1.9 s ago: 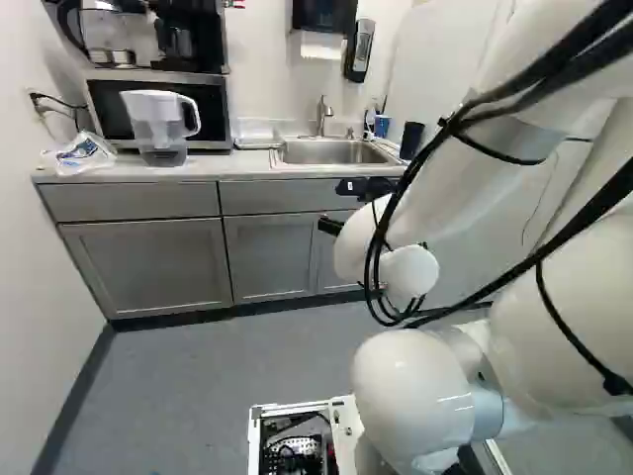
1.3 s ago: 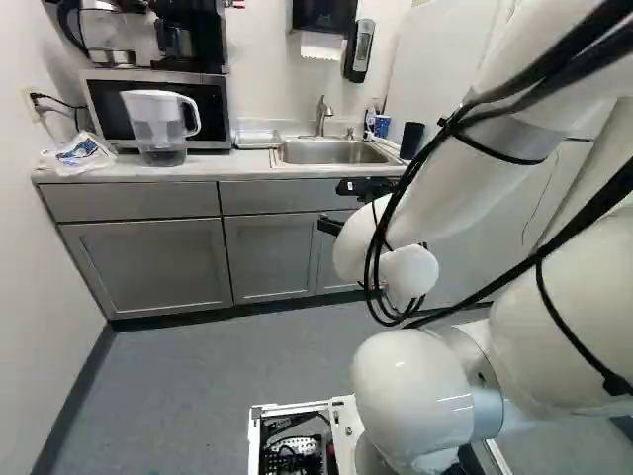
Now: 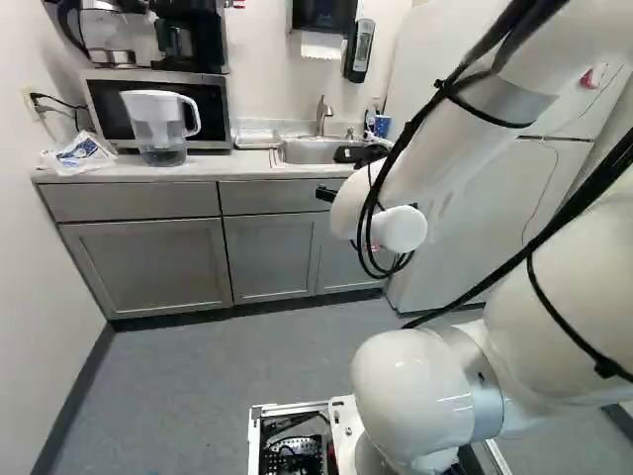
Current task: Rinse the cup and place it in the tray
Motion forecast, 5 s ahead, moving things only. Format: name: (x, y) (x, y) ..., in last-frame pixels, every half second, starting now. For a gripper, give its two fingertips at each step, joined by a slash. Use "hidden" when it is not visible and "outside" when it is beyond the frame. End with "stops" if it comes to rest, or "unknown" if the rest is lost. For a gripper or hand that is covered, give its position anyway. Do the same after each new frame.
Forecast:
robot gripper: (318, 192)/(370, 193) (318, 182)/(370, 183) (318, 172)/(369, 174) (318, 164)/(369, 166) (318, 157)/(369, 159) (318, 150)/(369, 152) (318, 144)/(369, 146) (318, 137)/(369, 139) (318, 128)/(370, 130) (318, 118)/(370, 120) (319, 107)/(371, 109)

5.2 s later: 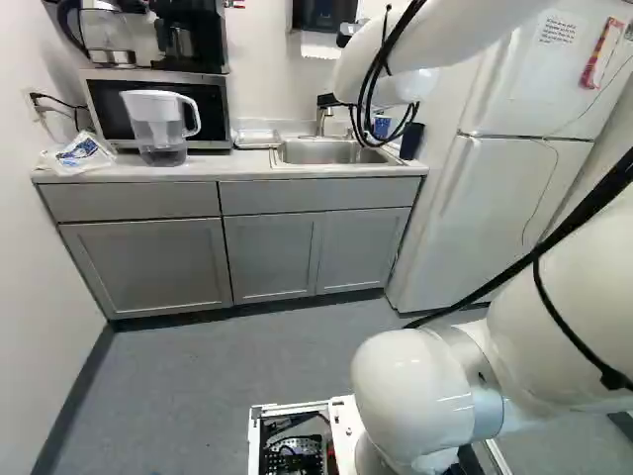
metal faucet lever: hidden (321, 101) (321, 101) (321, 101) (321, 101) (321, 101) (309, 101) (290, 100) (285, 101) (287, 103) (289, 105)
robot gripper: (319, 102)/(371, 104) (320, 90)/(372, 92) (321, 77)/(373, 80) (322, 62)/(374, 66) (322, 56)/(374, 60) stops

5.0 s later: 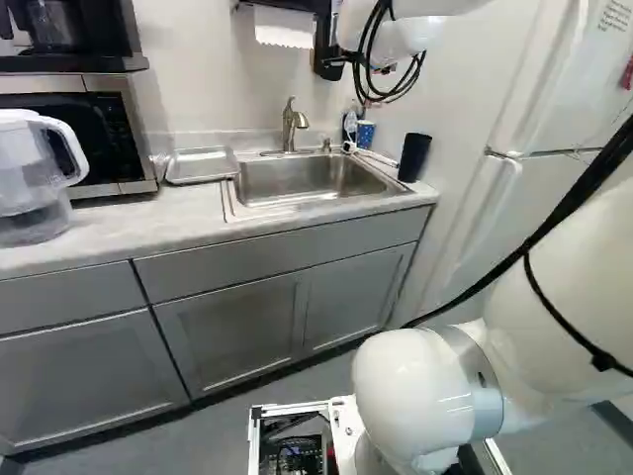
robot gripper: (322, 57)/(374, 61) (322, 57)/(373, 61) (321, 57)/(373, 61) (320, 59)/(371, 63) (314, 65)/(364, 68) (307, 75)/(354, 77) (302, 84)/(346, 86) (299, 92)/(341, 93) (296, 95)/(337, 96) (295, 97)/(334, 98) (294, 99)/(332, 99)

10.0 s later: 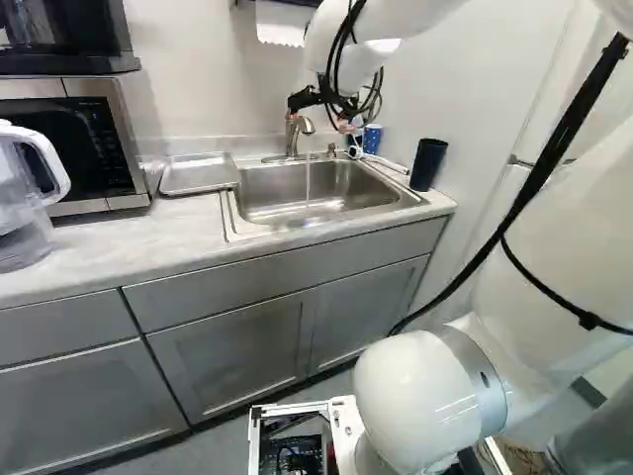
robot gripper: (291, 107)/(337, 109) (293, 113)/(341, 114) (296, 119)/(345, 120) (302, 124)/(352, 124) (317, 126)/(367, 126) (335, 126)/(384, 127) (346, 126)/(394, 128) (350, 130)/(399, 132) (358, 135)/(407, 138) (370, 140)/(419, 144) (386, 142)/(433, 150)

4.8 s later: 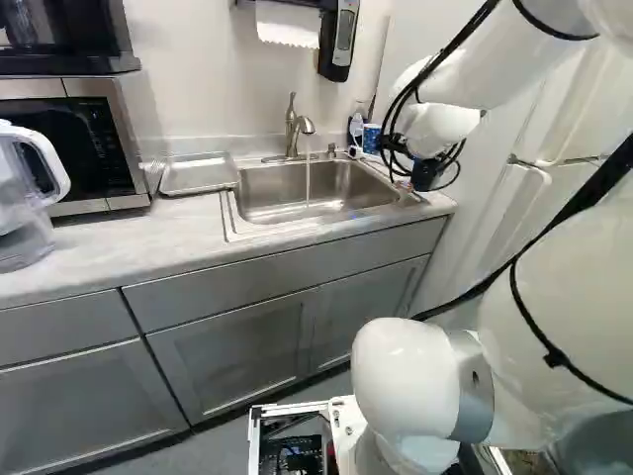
robot gripper: (379, 142)/(427, 147) (396, 142)/(442, 153) (408, 142)/(452, 158) (409, 141)/(453, 158) (409, 141)/(453, 158) (408, 144)/(455, 156) (406, 146)/(455, 155) (405, 146)/(452, 155) (403, 146)/(451, 155) stops

